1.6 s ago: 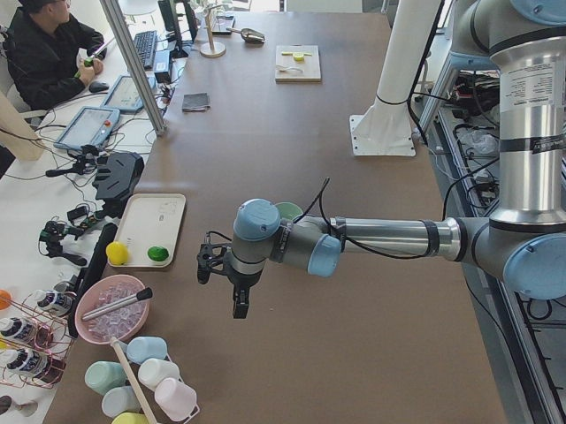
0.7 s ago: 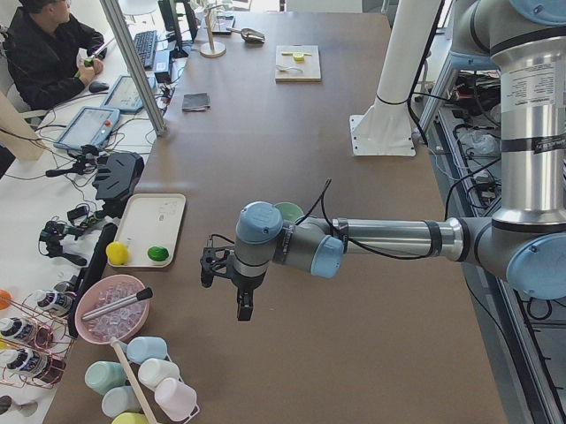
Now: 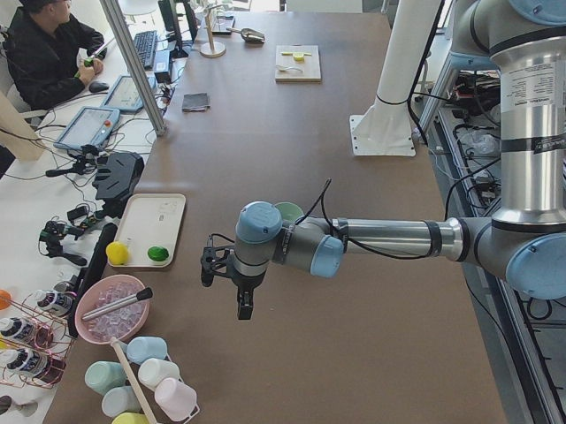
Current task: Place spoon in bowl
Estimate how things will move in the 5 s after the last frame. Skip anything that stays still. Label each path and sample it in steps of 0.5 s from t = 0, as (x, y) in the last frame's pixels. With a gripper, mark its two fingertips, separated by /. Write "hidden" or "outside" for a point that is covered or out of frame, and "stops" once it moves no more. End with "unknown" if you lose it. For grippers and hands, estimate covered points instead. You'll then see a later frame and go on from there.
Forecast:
green bowl: (287, 216) hidden hidden hidden hidden hidden hidden (286, 194) (268, 167) (250, 140) (255, 136)
robot's left gripper: (241, 314)/(242, 282) (237, 284)/(240, 253) (237, 243)/(241, 216) (247, 233)/(250, 208) (263, 238)/(265, 214) (278, 245)/(280, 222) (283, 244)/(284, 235) (288, 219)/(288, 218) (266, 186)/(266, 185) (254, 154)/(254, 153) (266, 141)/(266, 141)
robot's right gripper: (284, 11)/(285, 5) (283, 11)/(284, 4) (281, 13)/(281, 6) (278, 20)/(277, 14) (278, 24)/(276, 18) (277, 26)/(277, 20) (277, 27)/(277, 21) (278, 27)/(278, 21) (277, 30)/(277, 24) (276, 43)/(275, 35) (275, 49)/(276, 41)

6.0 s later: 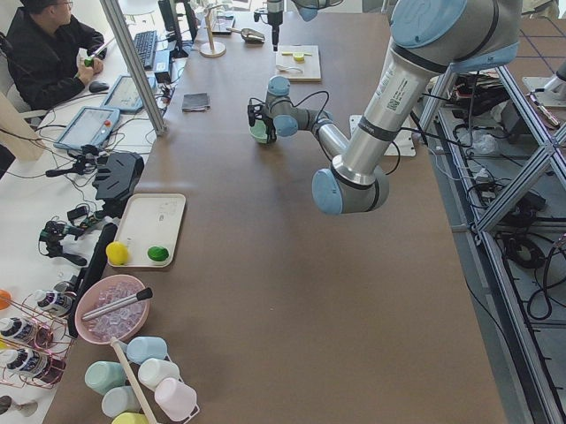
white spoon: (287, 69) (287, 69) (287, 69) (287, 69) (287, 69) (287, 69) (287, 69) (286, 67) (285, 66) (277, 69) (270, 72)
robot's left gripper: (269, 142)/(268, 136) (265, 137)/(263, 119) (259, 133)/(257, 114) (258, 131)/(256, 112) (257, 131)/(256, 113) (257, 132)/(255, 113) (257, 132)/(256, 114) (256, 132)/(255, 114) (247, 149)/(249, 130) (233, 160)/(235, 141) (230, 189)/(236, 171)
robot's right gripper: (276, 51)/(277, 43) (279, 54)/(280, 46) (285, 59)/(285, 50) (291, 65)/(291, 56) (293, 71)/(292, 63) (292, 72)/(291, 64) (292, 72)/(292, 67) (292, 70)/(292, 69) (289, 68)/(289, 66) (282, 69)/(282, 68) (272, 73)/(272, 72)

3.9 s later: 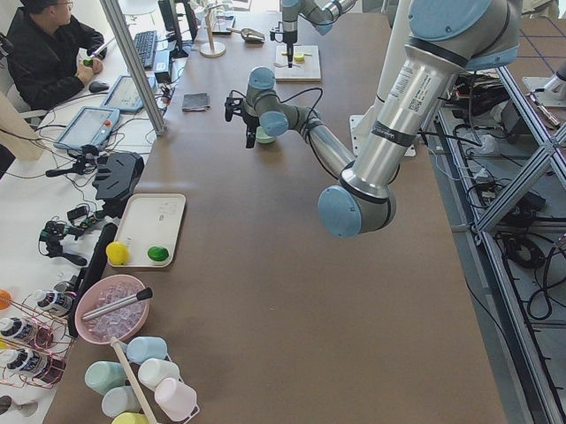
white spoon: (286, 65) (278, 69) (271, 72) (265, 79) (266, 96) (267, 109) (268, 116) (268, 122) (268, 127) stops
robot's left gripper: (249, 147)/(250, 129) (234, 158)/(236, 139) (231, 185)/(236, 167) (227, 214)/(235, 195) (223, 225)/(232, 206) (223, 227)/(232, 208) (223, 228)/(233, 209) (225, 230)/(234, 211) stops
robot's right gripper: (290, 68)/(290, 66) (283, 69)/(283, 67) (273, 72)/(273, 71) (271, 85)/(271, 83) (271, 104)/(271, 102) (270, 112)/(270, 110) (272, 118)/(272, 116) (275, 119)/(274, 116) (277, 121)/(276, 119) (277, 124)/(275, 114) (276, 102)/(272, 89)

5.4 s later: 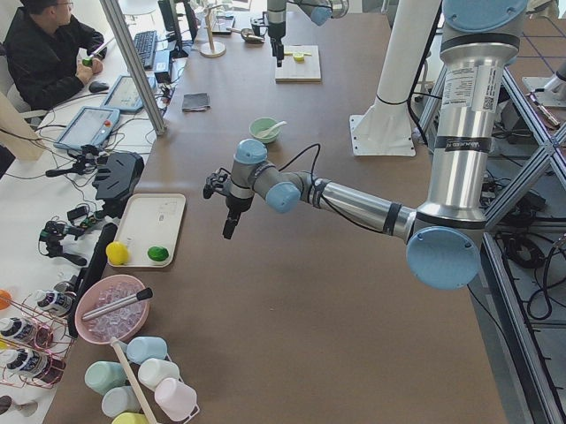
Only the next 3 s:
robot's left gripper: (227, 238)/(236, 218) (228, 250)/(235, 226) (221, 287)/(230, 257) (227, 300)/(234, 268) stops
robot's right gripper: (278, 68)/(274, 58) (273, 39)/(270, 29) (272, 13)/(269, 4) (280, 4)/outside (284, 5)/outside stops

